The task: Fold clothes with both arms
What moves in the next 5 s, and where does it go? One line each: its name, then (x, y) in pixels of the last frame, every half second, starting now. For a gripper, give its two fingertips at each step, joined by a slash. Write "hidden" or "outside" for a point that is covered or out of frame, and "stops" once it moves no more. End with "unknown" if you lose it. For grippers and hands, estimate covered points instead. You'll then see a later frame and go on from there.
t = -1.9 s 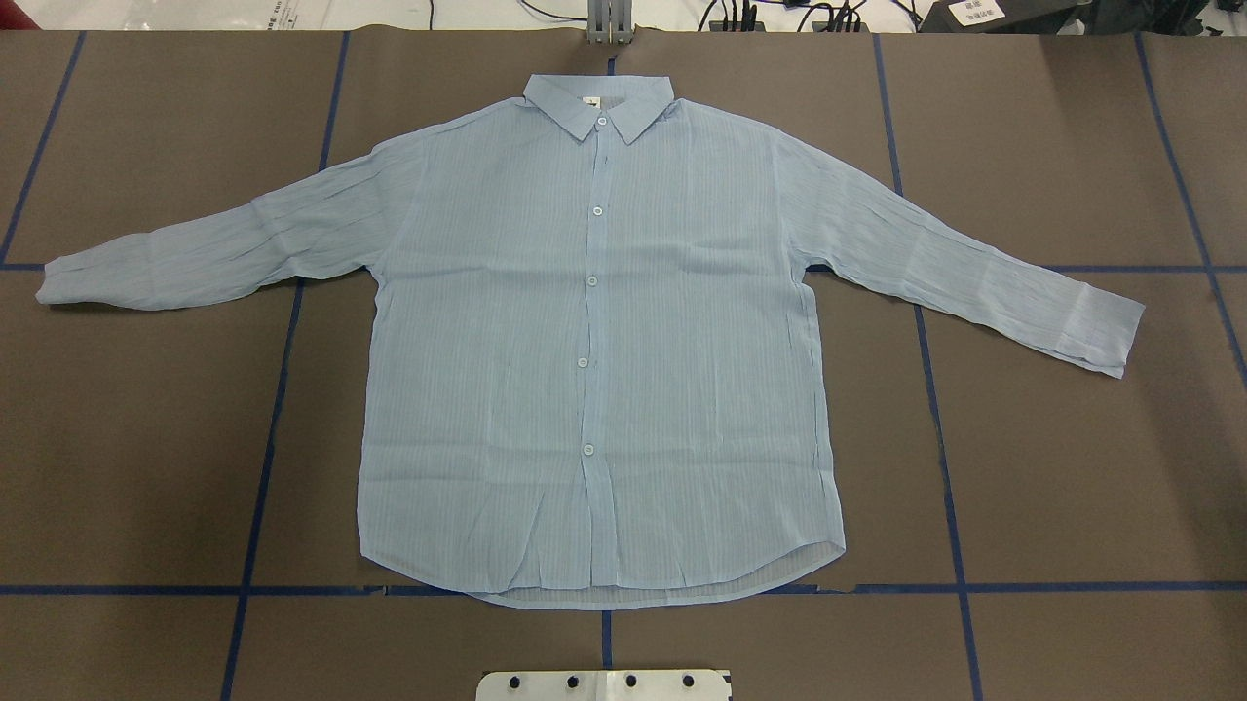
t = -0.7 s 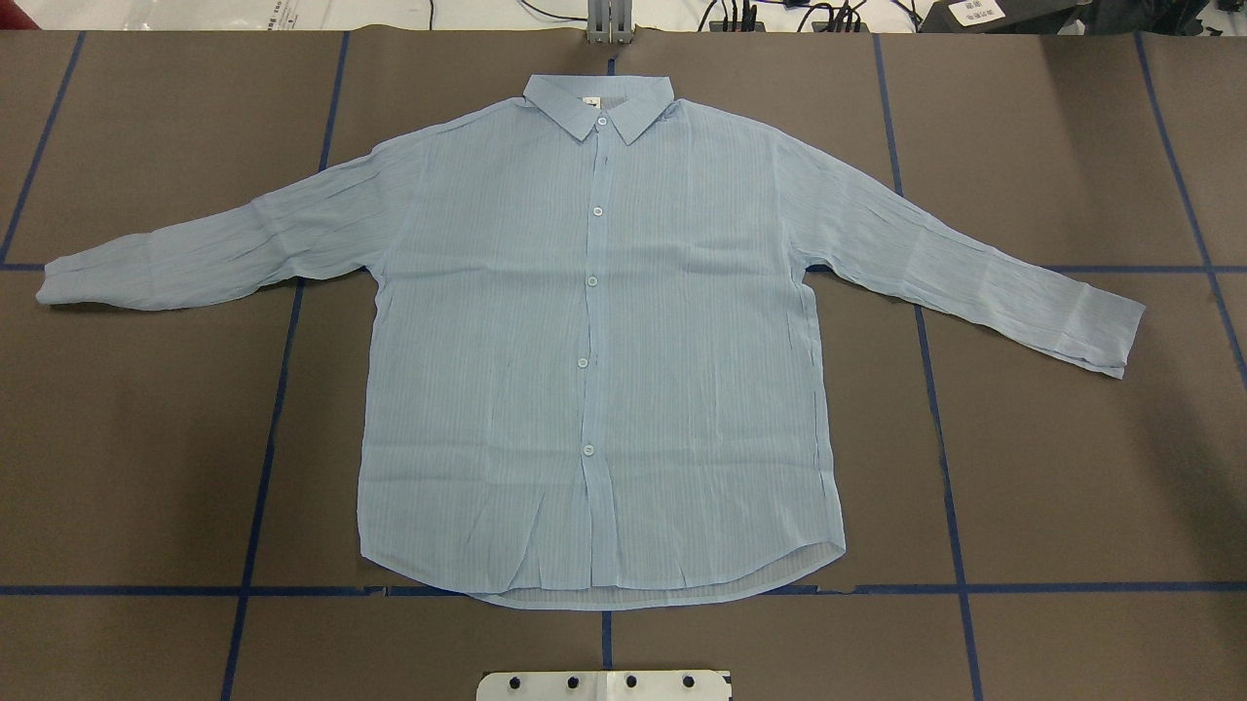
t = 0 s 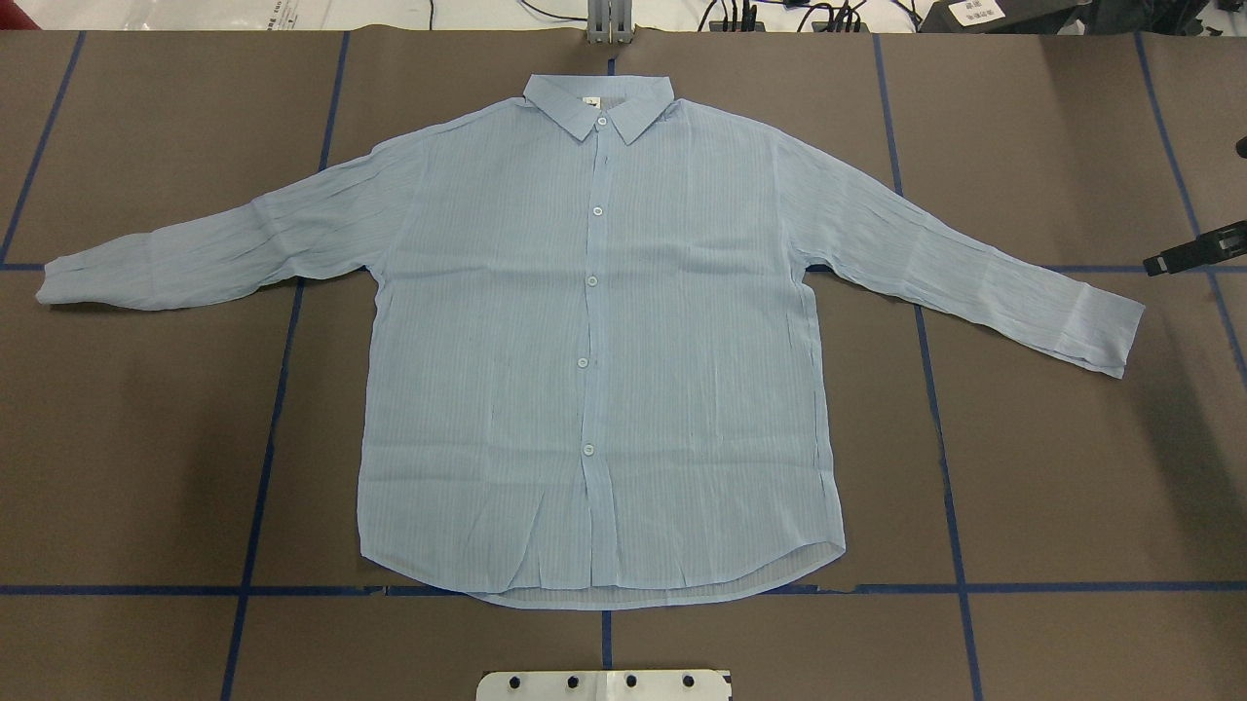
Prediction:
light blue button-up shirt: (596, 337) (596, 337) (596, 337) (596, 337) (596, 337) (596, 335) (591, 335) (578, 335) (567, 337) stops
robot's right gripper: (1150, 268)/(1204, 249) (1097, 287)/(1145, 266) (1104, 305)/(1145, 286) (1108, 307)/(1142, 292) (1119, 303)/(1126, 299) (1127, 285)/(1127, 285) (1064, 243)/(1064, 243) (875, 213)/(875, 213) (721, 186)/(721, 186) (614, 121)/(614, 121) (531, 124)/(531, 124)

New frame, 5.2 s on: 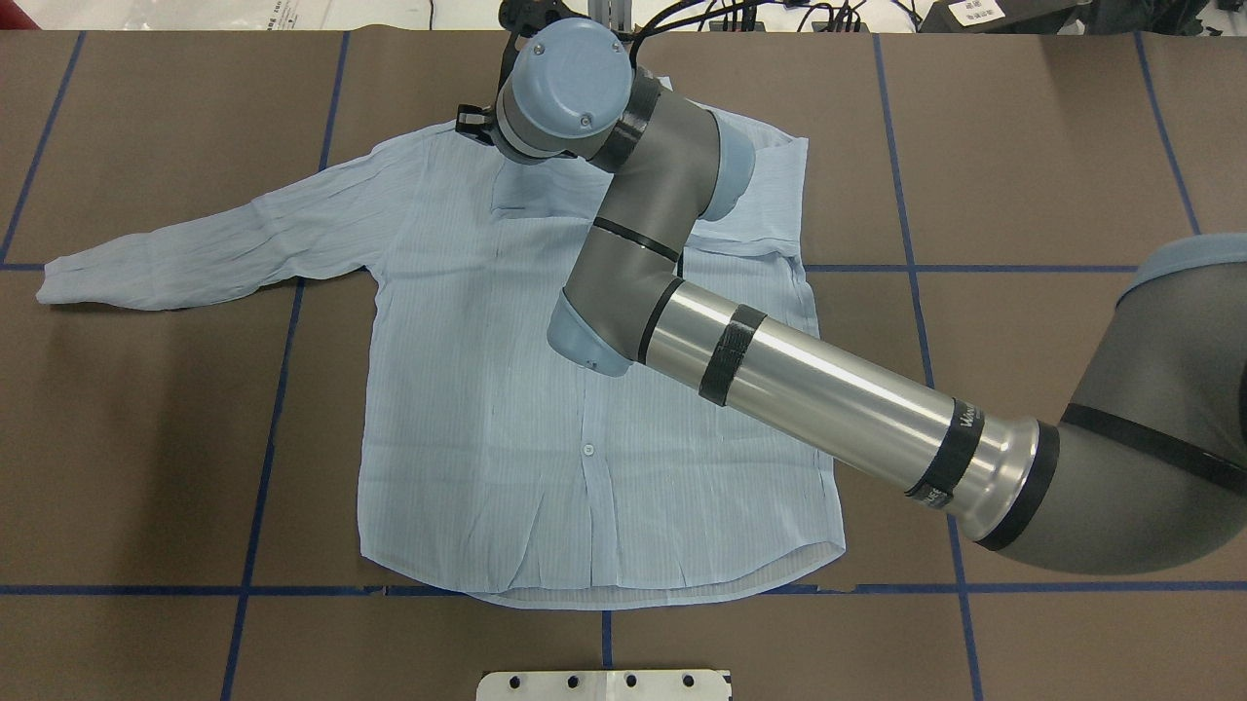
robot's left gripper: outside outside outside outside outside outside outside outside/(23, 288) (2, 288)/(54, 277) (11, 278)/(55, 269) (24, 291)/(65, 283)
robot's right gripper: (505, 146)/(505, 146) (472, 172)/(472, 172) (483, 179)/(483, 179) (463, 181)/(463, 181) (420, 162)/(448, 164) (399, 161)/(475, 169) (487, 192)/(566, 199) (609, 209)/(690, 210) (648, 222)/(731, 222) stops

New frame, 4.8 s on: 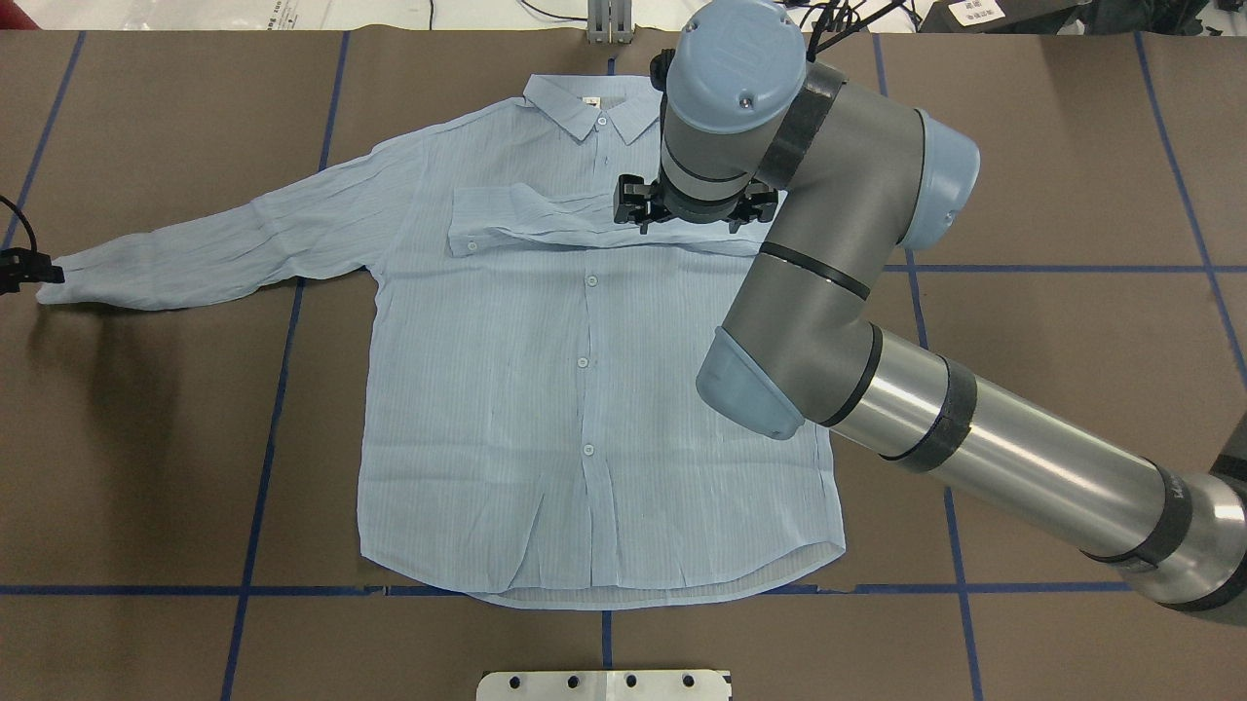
light blue button-up shirt: (555, 339) (555, 339) (555, 339) (555, 339) (555, 339) (555, 339) (556, 339) (558, 339) (568, 341) (582, 345) (596, 349)
robot's left gripper: (19, 286)/(61, 279) (30, 292)/(65, 286) (34, 293)/(63, 287) (34, 293)/(64, 288) (36, 295)/(65, 290) (45, 294)/(62, 291) (65, 284)/(65, 284) (113, 240)/(113, 240) (199, 136)/(200, 136) (376, 89)/(376, 89) (565, 104)/(565, 103)
robot's right gripper: (646, 226)/(728, 225) (645, 226)/(727, 225) (646, 226)/(727, 225) (648, 227)/(730, 226) (649, 227)/(730, 226) (650, 227)/(731, 227) (655, 228)/(737, 228) (726, 241)/(807, 236) (847, 253)/(926, 237) (964, 268)/(1041, 248) (1019, 289)/(1092, 270)

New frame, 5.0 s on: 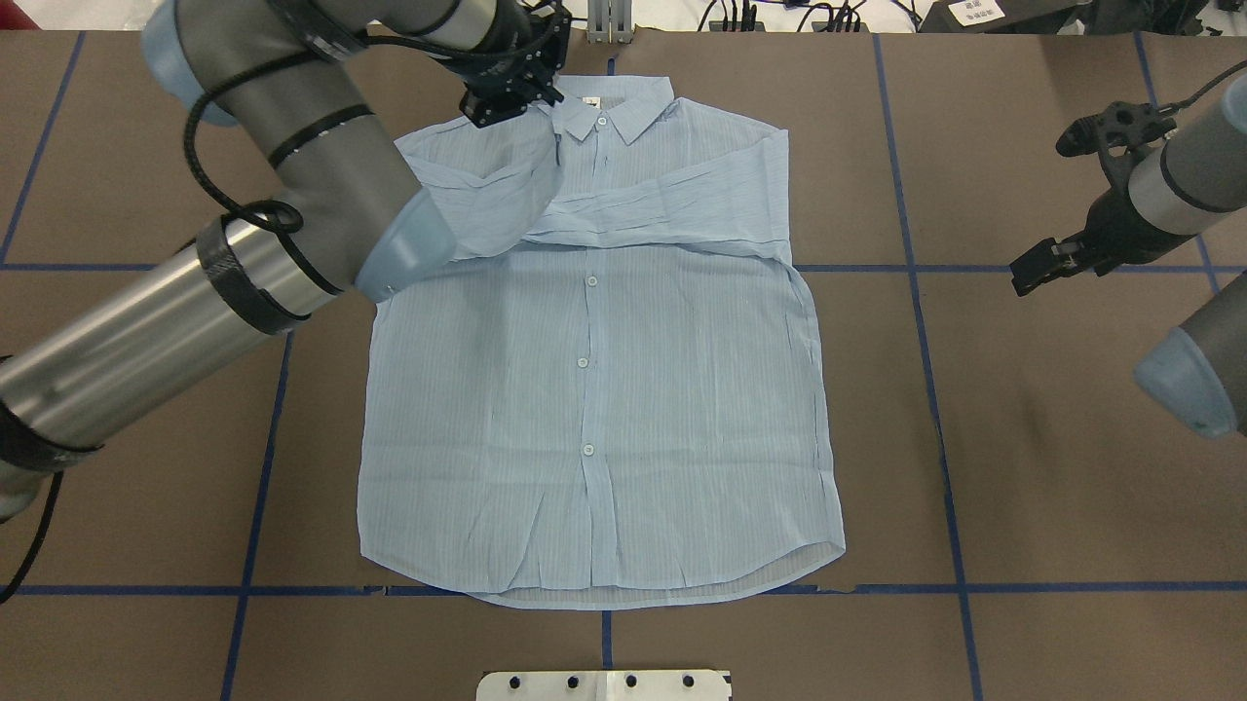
robot's left gripper: (554, 99)/(554, 99) (632, 130)/(632, 130) (667, 192)/(667, 192) (709, 256)/(735, 233) (662, 271)/(719, 227) (551, 279)/(619, 244) (493, 294)/(565, 261) (454, 316)/(527, 283) (450, 323)/(524, 290) stops
robot's right gripper: (1018, 288)/(1091, 269) (1022, 294)/(1094, 276) (1017, 291)/(1090, 273) (1011, 285)/(1083, 267) (998, 276)/(1070, 260) (913, 324)/(987, 322) (822, 446)/(897, 447) (799, 541)/(874, 540) (804, 555)/(873, 554) (815, 552)/(864, 552) (818, 546)/(865, 547)

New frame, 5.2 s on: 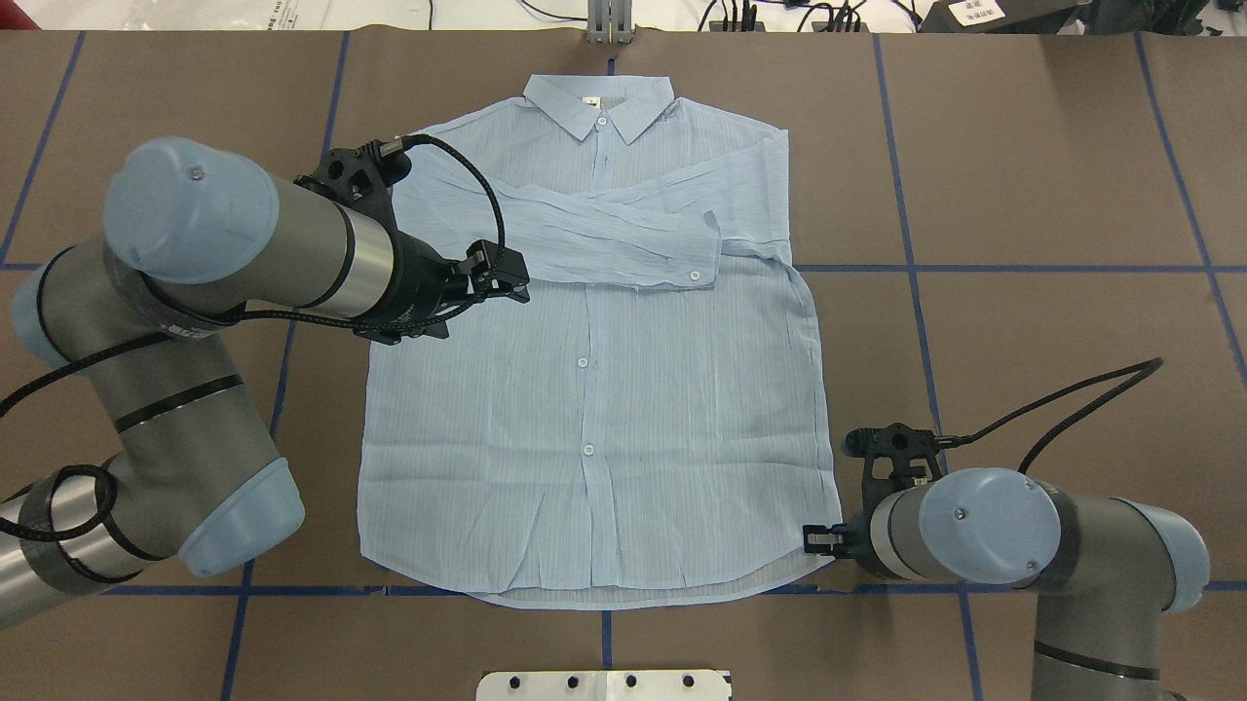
robot's left gripper: (450, 326)/(523, 294) (450, 326)/(523, 294) (448, 327)/(521, 294) (441, 331)/(514, 300) (407, 431)/(480, 407) (350, 513)/(425, 493) (338, 539)/(407, 520) (355, 544)/(391, 534) (361, 539)/(374, 535) (372, 533)/(372, 533) (367, 518)/(368, 518)
robot's right gripper: (814, 541)/(859, 542) (811, 531)/(853, 532) (820, 528)/(841, 528) (829, 527)/(830, 527) (823, 519)/(823, 519) (819, 510)/(819, 510) (820, 502)/(820, 502) (823, 494)/(823, 494) (827, 487)/(827, 487) (825, 474)/(825, 474) (828, 444)/(829, 444)

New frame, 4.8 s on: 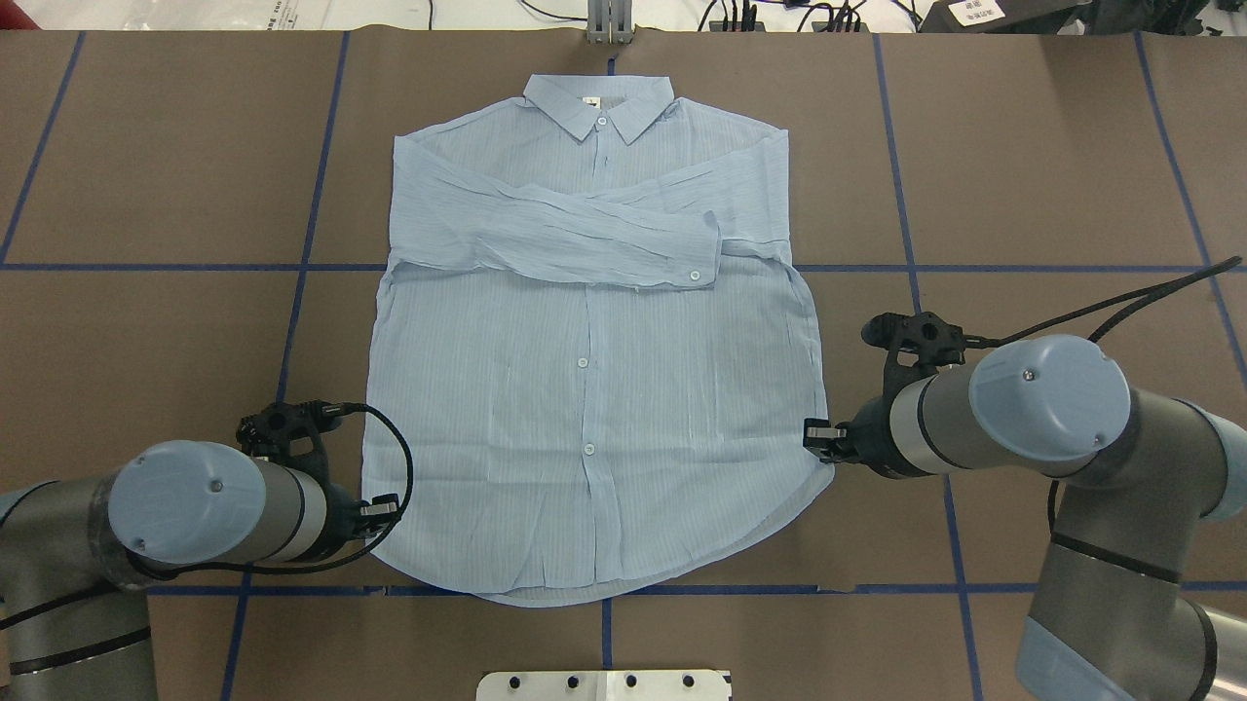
light blue button-up shirt: (592, 343) (594, 331) (594, 317) (594, 298) (595, 272) (596, 229) (595, 211) stops
robot's left gripper: (371, 527)/(371, 527) (358, 494)/(359, 494) (358, 470)/(358, 470) (357, 409)/(358, 409) (349, 288)/(349, 288) (358, 189)/(359, 189) (359, 132)/(359, 132) (374, 120)/(374, 119) (381, 114)/(382, 114) (365, 122)/(383, 114) (326, 131)/(386, 107)
robot's right gripper: (824, 454)/(824, 454) (835, 431)/(835, 431) (843, 411)/(843, 411) (830, 363)/(830, 363) (822, 272)/(822, 272) (820, 168)/(820, 168) (811, 106)/(812, 106) (806, 107)/(806, 107) (794, 104)/(794, 104) (772, 105)/(797, 115) (755, 142)/(815, 163)

